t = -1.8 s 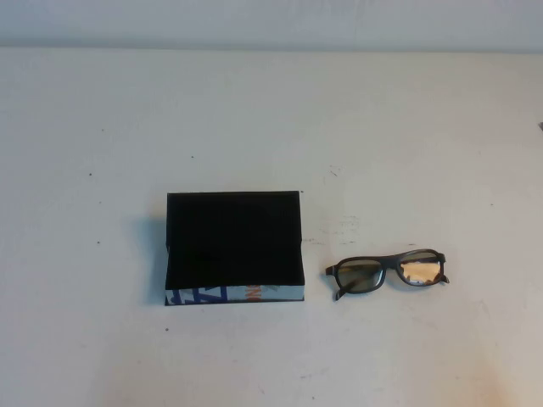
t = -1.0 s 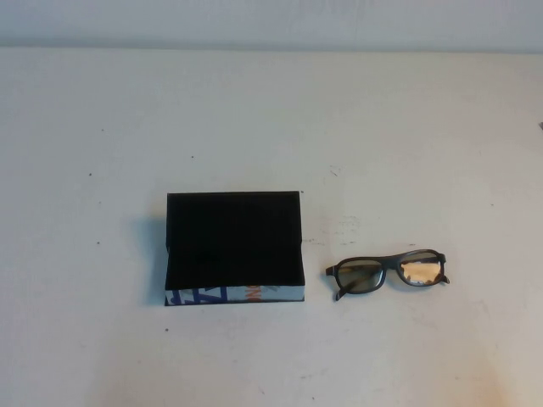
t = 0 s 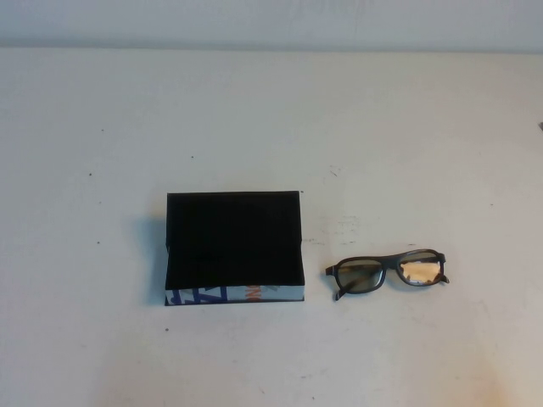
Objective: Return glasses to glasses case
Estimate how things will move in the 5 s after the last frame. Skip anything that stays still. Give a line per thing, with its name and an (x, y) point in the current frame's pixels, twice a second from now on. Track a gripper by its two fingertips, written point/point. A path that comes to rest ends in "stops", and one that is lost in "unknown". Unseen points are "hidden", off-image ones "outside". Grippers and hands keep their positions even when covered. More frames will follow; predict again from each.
dark-framed glasses: (388, 272) (388, 272) (388, 272) (388, 272) (388, 272) (388, 272) (388, 272) (388, 272) (390, 283) (409, 252) (334, 248)
robot's right gripper: outside outside outside (539, 310)/(539, 310) (435, 284)/(436, 283) (399, 287)/(397, 251) (392, 284)/(387, 251) (393, 300)/(386, 270) (393, 292)/(390, 281) (411, 255)/(410, 248) (306, 221)/(305, 213)

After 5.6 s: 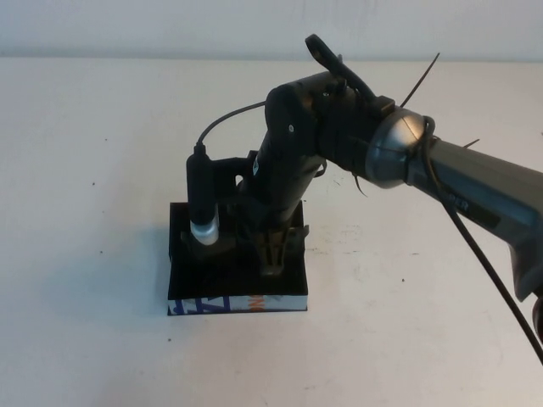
dark-framed glasses: (244, 242) (242, 254) (244, 262) (244, 266) (238, 270) (242, 273) (246, 272) (246, 271) (245, 271) (244, 269) (241, 264)
robot's right gripper: (244, 242)/(243, 236) (240, 255)/(239, 249) (245, 265)/(244, 259) (244, 273)/(242, 258) (231, 279)/(228, 262) (242, 283)/(239, 266) (245, 284)/(240, 254) (253, 273)/(249, 255) (247, 266)/(245, 252) (247, 268)/(246, 266) (242, 264)/(242, 262)

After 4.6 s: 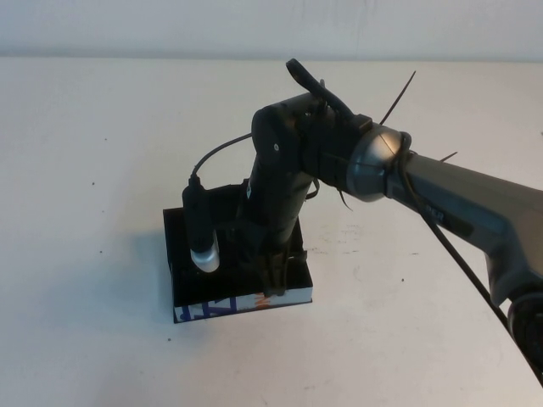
robot's left gripper: outside outside outside outside outside outside outside outside outside (160, 277)/(160, 277) (219, 316)/(219, 316)
robot's right gripper: (248, 269)/(247, 268) (242, 265)/(242, 263) (239, 275)/(239, 274) (243, 275)/(243, 273) (244, 282)/(240, 265) (246, 225)/(247, 209) (263, 194)/(263, 194) (265, 193)/(265, 193) (269, 185)/(269, 185) (269, 152)/(269, 152) (261, 165)/(261, 165)

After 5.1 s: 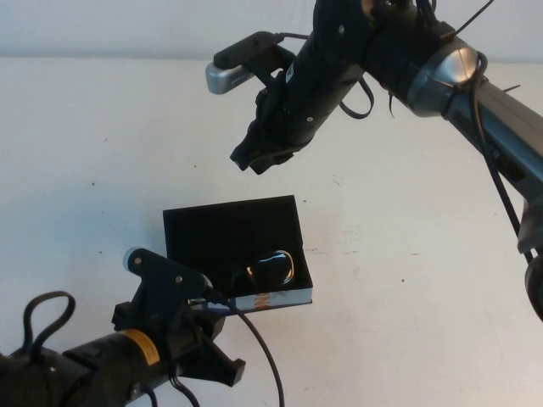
robot's left gripper: (222, 316)/(222, 316) (230, 309)/(230, 309) (231, 301)/(231, 301) (231, 301)/(231, 301) (231, 301)/(231, 301) (231, 301)/(231, 301) (231, 301)/(231, 301) (230, 300)/(230, 300) stops
robot's right gripper: (256, 159)/(256, 159) (247, 162)/(247, 162) (241, 187)/(241, 187) (241, 191)/(241, 191) (235, 192)/(235, 192) (233, 169)/(233, 169) (254, 189)/(254, 189) (247, 182)/(247, 182) (250, 189)/(250, 189) (257, 200)/(257, 200) (253, 194)/(253, 194)

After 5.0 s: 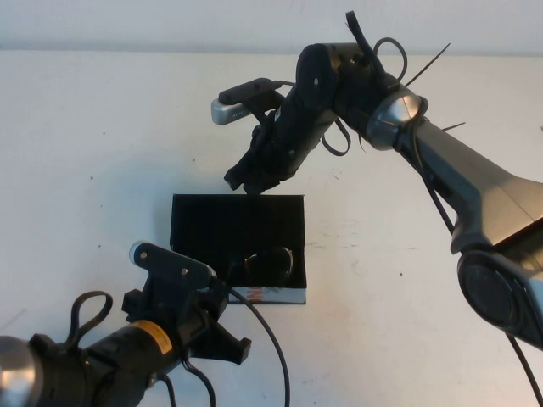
black glasses case with printed sides: (238, 249) (238, 249) (237, 256) (236, 262) stops
robot's left gripper: (227, 301)/(227, 301) (227, 301)/(227, 301) (228, 295)/(228, 295) (228, 291)/(228, 291) (227, 294)/(227, 294) (203, 233)/(203, 233) outside outside (1, 326)/(1, 326) stops
robot's right gripper: (253, 194)/(253, 194) (251, 195)/(251, 195) (247, 225)/(247, 225) (241, 244)/(241, 244) (248, 277)/(248, 277) (251, 206)/(251, 206) (369, 226)/(369, 226) (496, 310)/(496, 310) (485, 383)/(485, 383) outside outside

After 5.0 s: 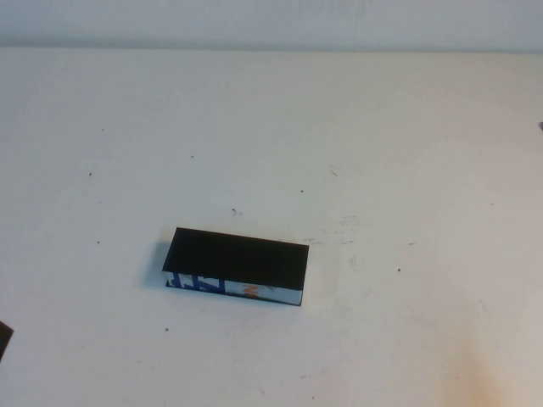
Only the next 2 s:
robot's left gripper: (2, 327)/(2, 327) (1, 327)/(1, 327) (1, 327)/(1, 327) outside outside

